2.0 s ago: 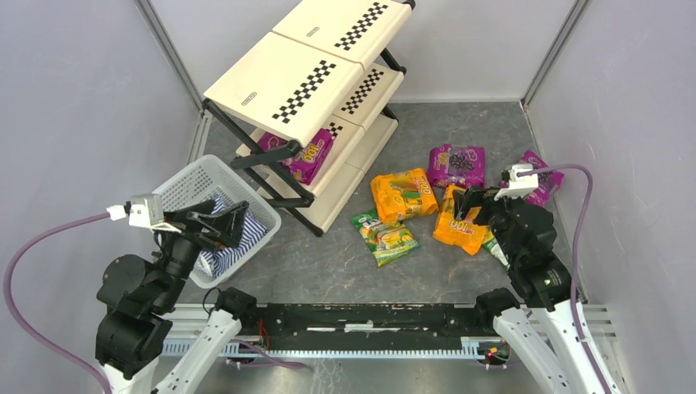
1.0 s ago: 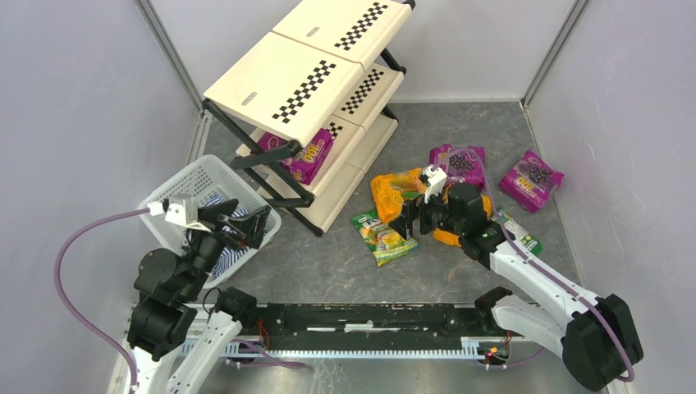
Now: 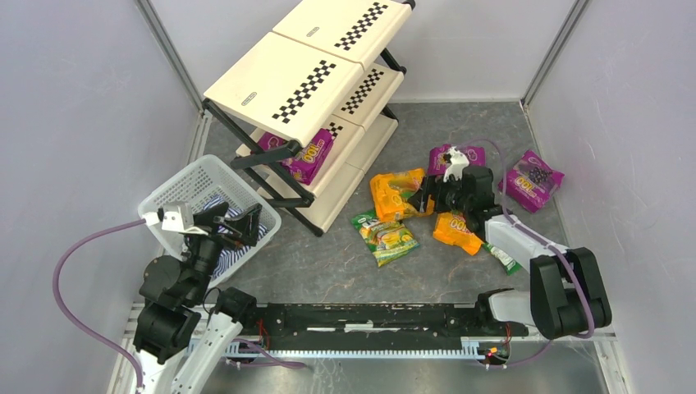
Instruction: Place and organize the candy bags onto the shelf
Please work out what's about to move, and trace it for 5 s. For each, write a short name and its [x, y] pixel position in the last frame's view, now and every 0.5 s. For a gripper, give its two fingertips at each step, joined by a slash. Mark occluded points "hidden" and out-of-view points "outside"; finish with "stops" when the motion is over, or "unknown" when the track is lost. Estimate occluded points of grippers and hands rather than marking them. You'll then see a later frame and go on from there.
orange candy bag: [401, 195] [394, 192] [392, 192] [391, 193] [391, 193] [392, 196] [392, 198] [376, 191] [345, 184] [316, 189] [307, 192]
right gripper: [421, 212]/[409, 200] [411, 230]/[396, 216] [413, 214]/[402, 203] [412, 204]/[401, 194] [411, 204]/[400, 195] [413, 206]/[403, 198] [408, 202]/[403, 198] [392, 192]/[388, 189] [359, 184]/[356, 180] [332, 187]/[328, 184] [327, 193]/[324, 189]

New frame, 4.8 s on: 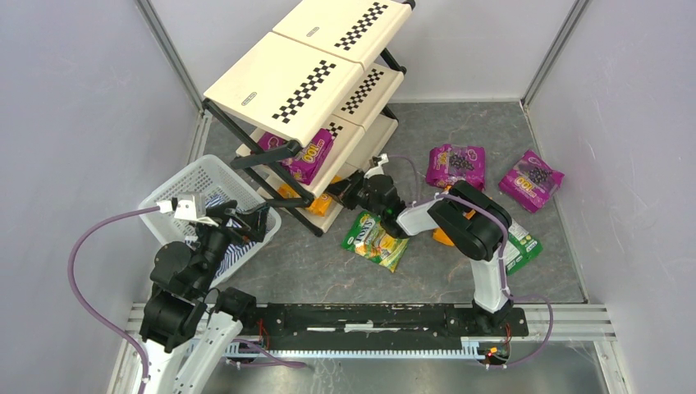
orange candy bag: [462, 221] [462, 221] [462, 221] [462, 221] [462, 221] [450, 218] [428, 216] [406, 213] [404, 211] [402, 211] [397, 206]
right gripper: [327, 192]/[324, 188] [325, 196]/[323, 190] [331, 210]/[320, 203] [376, 238]/[361, 222] [439, 224]/[435, 210] [440, 217]/[435, 204] [418, 211]/[411, 198] [412, 218]/[402, 207] [434, 237]/[421, 226] [425, 232]/[409, 216] [421, 225]/[406, 211]

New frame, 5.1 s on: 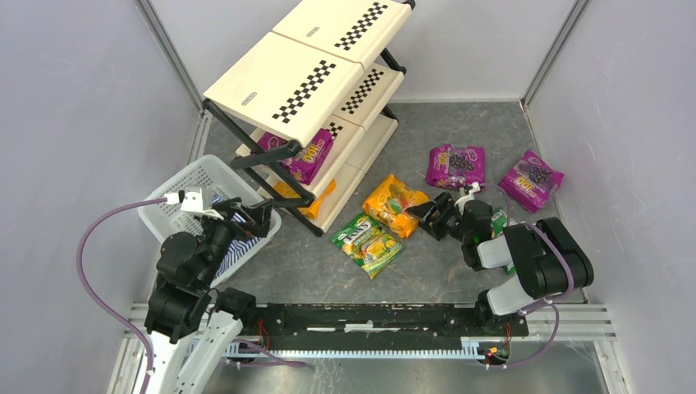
orange candy bag: [396, 205] [394, 204] [395, 202] [393, 193] [383, 157] [359, 142] [342, 152] [338, 158] [336, 162] stops
right gripper: [420, 223]/[406, 210] [415, 219]/[405, 211] [411, 212]/[405, 208] [407, 198]/[403, 195] [397, 163]/[394, 159] [369, 146]/[366, 142] [354, 157]/[350, 154] [350, 162]/[347, 159] [348, 164]/[345, 161] [350, 168]/[344, 162] [363, 183]/[354, 172]

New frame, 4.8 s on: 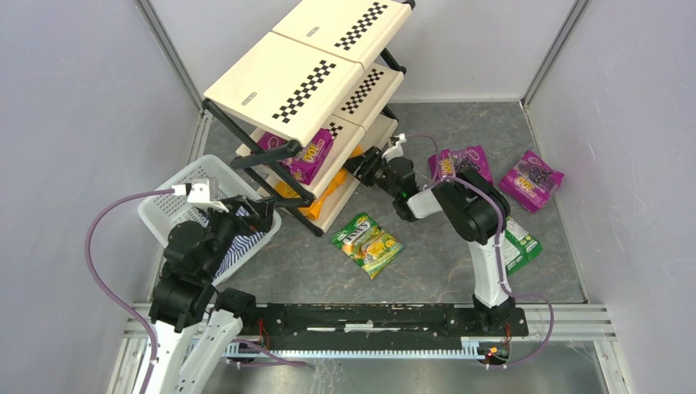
right gripper: [353, 174]/[344, 164] [384, 200]/[374, 188] [412, 208]/[405, 194] [421, 189]/[418, 175] [407, 183]/[401, 170] [396, 191]/[389, 177] [398, 193]/[391, 179] [395, 191]/[389, 178] [378, 184]/[377, 169] [366, 176]/[363, 166] [363, 172]/[359, 162]

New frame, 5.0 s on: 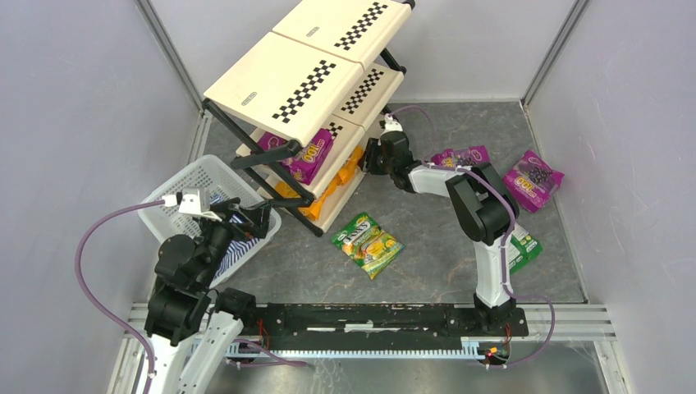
green and yellow candy bag: [368, 244] [368, 244] [368, 244] [368, 244] [365, 243] [357, 239] [353, 237] [365, 230] [392, 193] [393, 81] [318, 66]
right gripper: [363, 172]/[359, 162] [359, 172]/[352, 163] [387, 220]/[375, 211] [399, 255]/[381, 247] [395, 263]/[376, 256] [387, 249]/[372, 241] [381, 242]/[372, 235] [388, 231]/[382, 227] [408, 194]/[404, 190] [415, 87]/[411, 81] [346, 69]/[341, 65]

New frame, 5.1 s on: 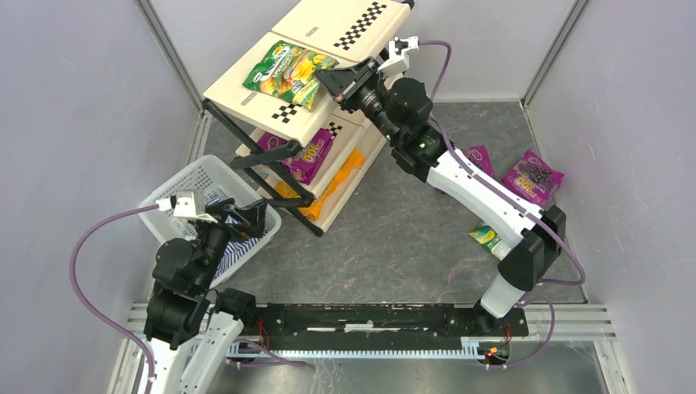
green and yellow candy bag: [289, 74] [277, 81] [271, 85] [274, 87] stops
green and white candy bag: [507, 239] [507, 239] [507, 239] [507, 239] [507, 239] [507, 239] [506, 239] [503, 236] [456, 224] [435, 218] [435, 218]
right gripper: [319, 76]/[314, 72] [306, 84]/[302, 80] [298, 89]/[294, 84] [329, 117]/[323, 103] [367, 151]/[360, 125] [443, 204]/[445, 181] [486, 220]/[491, 203] [488, 228]/[497, 212] [449, 235]/[444, 221] [423, 230]/[418, 217] [446, 226]/[443, 212]

